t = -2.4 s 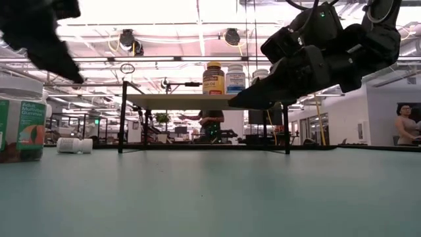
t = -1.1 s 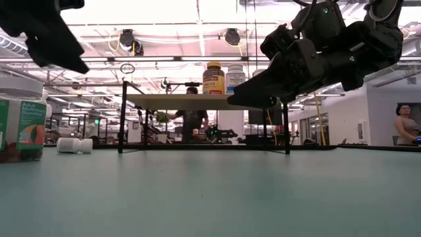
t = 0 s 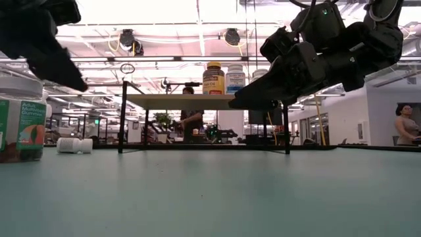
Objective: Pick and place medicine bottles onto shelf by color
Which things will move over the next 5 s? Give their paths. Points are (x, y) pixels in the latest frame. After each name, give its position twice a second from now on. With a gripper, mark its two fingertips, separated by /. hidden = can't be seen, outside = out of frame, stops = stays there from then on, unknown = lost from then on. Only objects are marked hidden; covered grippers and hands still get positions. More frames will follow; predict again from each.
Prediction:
robot's left gripper: (88, 89)/(82, 78) (120, 74)/(113, 63) (109, 89)/(102, 84) (99, 100)/(94, 96) (97, 101)/(93, 98) (97, 101)/(94, 97) (97, 101)/(94, 97) (103, 82)/(92, 63) (47, 39)/(28, 17) (31, 89)/(11, 85) (50, 59)/(38, 51)

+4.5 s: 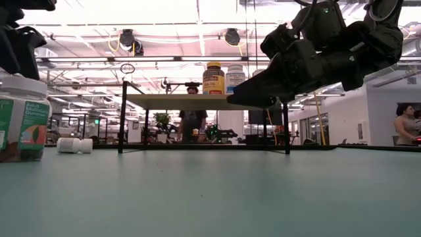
green-label multivitamin gummies bottle: (22, 119) (21, 119) (20, 120) (20, 119) (112, 80) (186, 73) (210, 79) (197, 130) (199, 140) (188, 137) (185, 113)
robot's left gripper: (31, 89)/(11, 85) (50, 59)/(38, 51) (41, 77)/(34, 71) (36, 104)/(28, 105) (133, 26)/(108, 17) (200, 42)/(184, 43) (226, 40)/(215, 39) (223, 37)/(224, 15) (207, 64)/(214, 49) (198, 70)/(205, 59) (180, 94)/(190, 81)
robot's right gripper: (234, 91)/(229, 100) (233, 94)/(229, 102) (233, 94)/(230, 103) (233, 93)/(229, 101) (228, 60)/(217, 79) (233, 60)/(217, 85) (231, 77)/(219, 95) (219, 92)/(221, 94) (219, 97)/(220, 100) (196, 119)/(204, 128) (196, 140)/(200, 143)

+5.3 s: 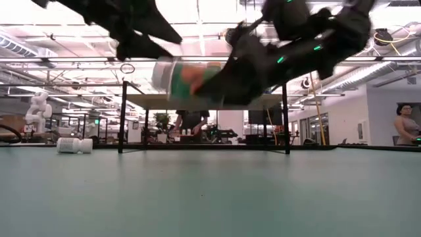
green-label multivitamin gummies bottle: (189, 82) (234, 18) (236, 5) (230, 6) (229, 10) (220, 35) (207, 73) (209, 97) (211, 82) (213, 60) (214, 37)
robot's left gripper: (174, 58)/(182, 42) (205, 25)/(209, 15) (229, 9)/outside outside (234, 2)/outside (231, 20)/(235, 7) (204, 75)/(205, 72) (211, 102)/(212, 104) (209, 106)/(212, 106) (213, 99)/(217, 95) (205, 108)/(215, 106)
robot's right gripper: (197, 94)/(201, 103) (241, 13)/(229, 31) (233, 13)/(224, 31) (228, 24)/(221, 40) (224, 31)/(221, 45) (221, 53)/(224, 68) (236, 54)/(243, 66) (200, 56)/(206, 63) (198, 77)/(201, 83) (199, 66)/(202, 71) (205, 14)/(211, 20)

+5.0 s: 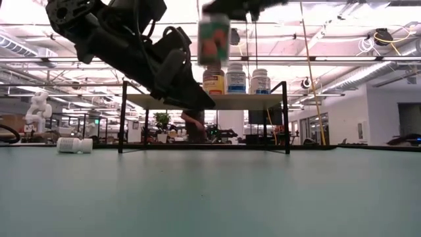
green-label multivitamin gummies bottle: (214, 37) (207, 58) (204, 72) (208, 76) stops
robot's left gripper: (205, 108)/(215, 106) (204, 109)/(214, 108) (204, 110)/(214, 109) (203, 112)/(212, 111) (199, 117)/(208, 117) (197, 120)/(207, 119) (190, 128)/(201, 126) (189, 129)/(199, 128) (186, 130)/(197, 130) (130, 118)/(140, 112) outside
robot's right gripper: (205, 14)/(211, 20) (196, 35)/(204, 38) (198, 65)/(206, 67) (198, 65)/(209, 67) (213, 57)/(222, 60) (215, 65)/(217, 59) (222, 81)/(223, 76) (228, 85)/(229, 81) (216, 79)/(216, 77) (213, 73)/(212, 72) (239, 73)/(236, 76)

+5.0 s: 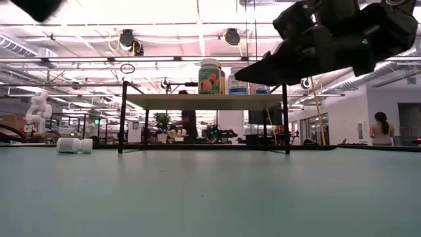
white headache relief bottle: hidden hidden hidden hidden hidden hidden (107, 63) (183, 47) (202, 66) (221, 85) (243, 85)
robot's left gripper: outside outside outside outside outside outside (116, 20)/outside (181, 26)/(154, 28) (209, 53)/(184, 64) (225, 56)/(215, 60) (221, 67)/(234, 61)
robot's right gripper: (239, 73)/(236, 76) (243, 79)/(238, 79) (236, 68)/(233, 68) (233, 59)/(231, 58) (236, 53)/(231, 52) (231, 49)/(221, 55) (247, 35)/(224, 58) (239, 22)/(210, 59) (241, 81)/(213, 111) (209, 105)/(204, 114) (223, 92)/(230, 86)

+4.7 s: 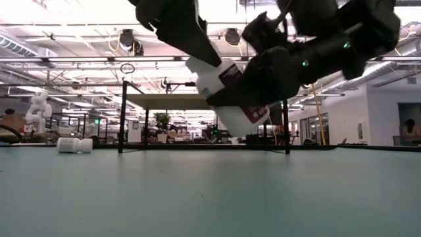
white headache relief bottle: (228, 93) (250, 81) (259, 76) (260, 47) (260, 47) (261, 45) (261, 49) (255, 65) (250, 82) (245, 98) (235, 83)
robot's left gripper: (222, 65)/(219, 65) (235, 58)/(251, 47) (249, 59)/(264, 50) (230, 47)/(245, 31) (245, 48)/(268, 37) (248, 43)/(268, 34) (247, 47)/(266, 40) (232, 62)/(246, 60) (237, 86)/(249, 83) (236, 91)/(248, 89) (224, 99)/(238, 96)
robot's right gripper: (209, 102)/(210, 103) (229, 84)/(237, 80) (236, 80)/(244, 77) (238, 55)/(247, 56) (237, 55)/(245, 56) (237, 54)/(245, 55) (235, 59)/(245, 60) (259, 64)/(257, 73) (255, 45)/(250, 59) (250, 61)/(248, 68) (252, 68)/(249, 73)

